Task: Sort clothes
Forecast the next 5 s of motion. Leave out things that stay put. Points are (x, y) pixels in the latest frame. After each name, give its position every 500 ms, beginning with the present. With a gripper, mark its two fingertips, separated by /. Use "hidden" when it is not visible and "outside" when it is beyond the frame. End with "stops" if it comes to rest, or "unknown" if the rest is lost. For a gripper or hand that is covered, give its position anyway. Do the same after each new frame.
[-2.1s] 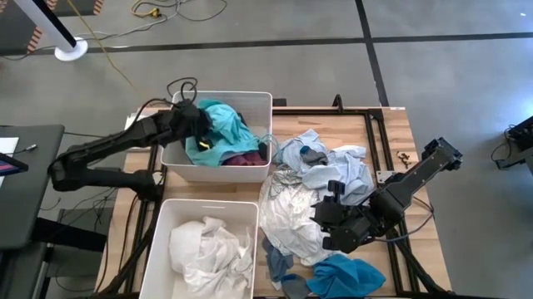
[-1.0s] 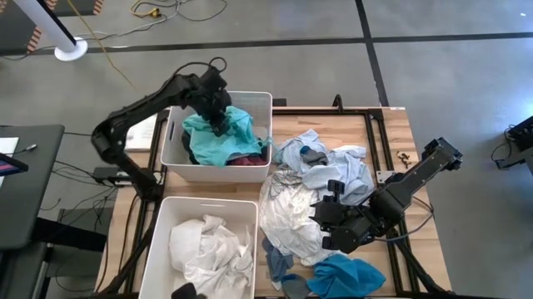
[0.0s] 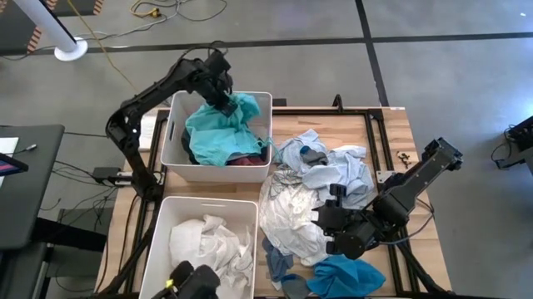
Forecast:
robot's left gripper: (225, 106)/(225, 107) (212, 119)/(213, 120) (212, 118)/(215, 122) (217, 100)/(223, 108) (222, 111)/(225, 123) (208, 128)/(210, 144) (188, 130)/(192, 145) (215, 188)/(215, 203) (222, 230)/(217, 246) (225, 243)/(220, 257) (227, 245)/(222, 259)
robot's right gripper: (313, 222)/(314, 211) (314, 224)/(315, 213) (315, 224)/(315, 213) (314, 224)/(315, 213) (314, 224)/(315, 213) (314, 220)/(315, 209) (315, 226)/(315, 216) (315, 233)/(316, 217) (311, 233)/(314, 216) (303, 231)/(306, 216) (302, 229)/(306, 216)

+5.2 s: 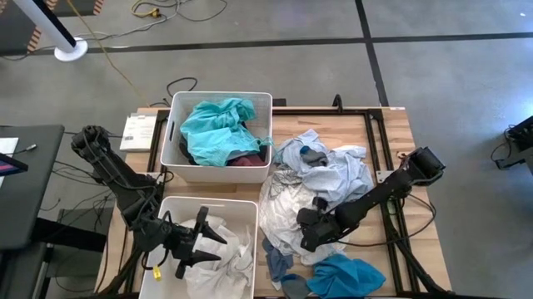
white garment: (297, 221) (297, 220) (295, 219) (293, 217) (291, 215) (293, 215) (299, 216) (302, 219) (302, 225) (277, 223) (252, 221)
robot's left gripper: (227, 245)/(222, 259) (227, 245)/(222, 259) (232, 240)/(227, 254) (244, 223)/(240, 239) (254, 203)/(250, 222) (264, 184)/(262, 204) (285, 191)/(278, 215) (305, 216)/(290, 239) (300, 230)/(299, 232) (281, 211)/(281, 211) (228, 200)/(228, 200)
robot's right gripper: (303, 225)/(304, 220) (299, 224)/(299, 223) (298, 214)/(298, 213) (294, 208)/(294, 206) (291, 202)/(291, 200) (294, 193)/(294, 192) (297, 188)/(298, 187) (289, 187)/(289, 185) (288, 188)/(288, 187) (294, 205)/(294, 204) (281, 221)/(281, 219)

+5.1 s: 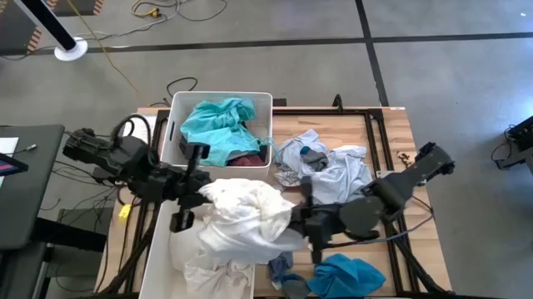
white garment: (247, 221) (236, 232) (225, 243) (234, 240) (239, 239) (238, 238) (236, 238) (234, 238) (230, 243) (223, 249) (221, 250)
robot's left gripper: (222, 203)/(222, 203) (207, 231)/(207, 231) (226, 243)/(226, 243) (237, 248)/(237, 248) (234, 242)/(234, 242) (232, 241)/(232, 241) (227, 237)/(227, 237) (225, 231)/(223, 236) (221, 228)/(217, 243) (208, 221)/(204, 239) (217, 228)/(212, 244)
robot's right gripper: (273, 224)/(273, 222) (241, 240)/(241, 239) (236, 248)/(230, 236) (264, 256)/(255, 235) (286, 250)/(282, 230) (272, 239)/(271, 221) (268, 220)/(268, 219) (255, 223)/(255, 223) (243, 237)/(243, 236) (234, 250)/(234, 250) (226, 247)/(226, 247)

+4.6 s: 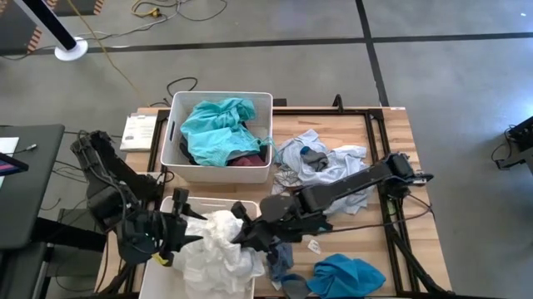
robot's left gripper: (207, 220)/(203, 237) (221, 233)/(216, 249) (222, 234)/(221, 237) (203, 223)/(202, 223) (201, 229)/(201, 230) (207, 237)/(207, 237) (207, 236)/(206, 239) (214, 239)/(209, 252) (211, 233)/(206, 247) (229, 236)/(223, 250) (232, 240)/(227, 252)
robot's right gripper: (231, 250)/(231, 250) (226, 248)/(226, 247) (229, 240)/(227, 237) (242, 233)/(237, 220) (260, 235)/(254, 222) (264, 231)/(258, 217) (268, 225)/(263, 212) (283, 218)/(279, 205) (298, 216)/(295, 204) (303, 224)/(300, 211) (305, 227)/(302, 214)

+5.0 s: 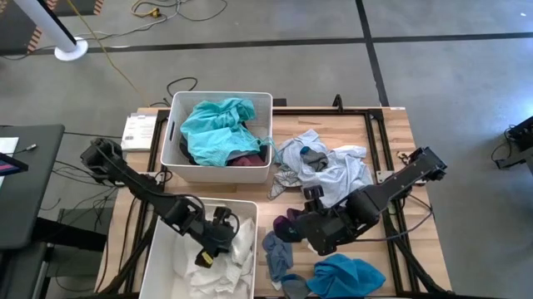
robot's left gripper: (232, 240)/(227, 252) (231, 239)/(227, 251) (228, 251)/(220, 264) (220, 221)/(215, 236) (205, 184)/(204, 199) (214, 187)/(214, 201) (215, 187)/(215, 202) (215, 187)/(215, 202) (216, 189)/(216, 204) (216, 189)/(216, 204) (222, 194)/(222, 209)
robot's right gripper: (305, 227)/(302, 214) (307, 223)/(306, 210) (314, 219)/(314, 207) (308, 229)/(308, 217) (297, 220)/(297, 209) (278, 200)/(278, 185) (306, 186)/(308, 174) (328, 184)/(331, 174) (321, 186)/(325, 176) (319, 180)/(320, 177) (307, 183)/(307, 183)

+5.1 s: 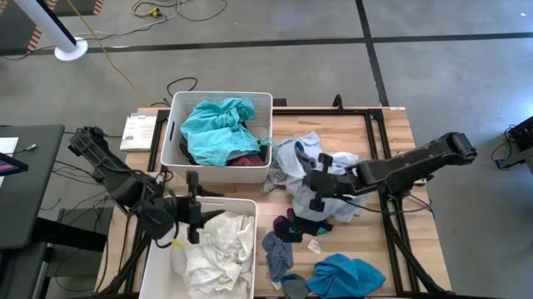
light blue shirt: (319, 178) (306, 204) (297, 209) (300, 217) (304, 225) (305, 228) (298, 224) (278, 218) (273, 205) (270, 204) (268, 204)
gray sock with blue toe: (305, 157) (299, 170) (300, 171) hidden hidden hidden hidden hidden hidden hidden hidden
gray patterned sock: (274, 179) (266, 193) (272, 198) (273, 201) (275, 205) (277, 207) (281, 191) (303, 179) stops
robot's left gripper: (225, 196)/(225, 210) (247, 201)/(246, 215) (265, 188)/(266, 203) (276, 181)/(272, 209) (297, 210)/(283, 236) (293, 224)/(291, 229) (287, 218)/(287, 218) (265, 196)/(265, 196) (263, 176)/(263, 176) stops
robot's right gripper: (303, 182)/(303, 182) (294, 181)/(294, 181) (295, 184)/(295, 184) (297, 195)/(297, 195) (292, 191)/(292, 191) (291, 191)/(291, 191) (298, 201)/(298, 199) (300, 206)/(300, 193) (297, 223)/(297, 202) (305, 238)/(305, 218) (297, 242)/(299, 224)

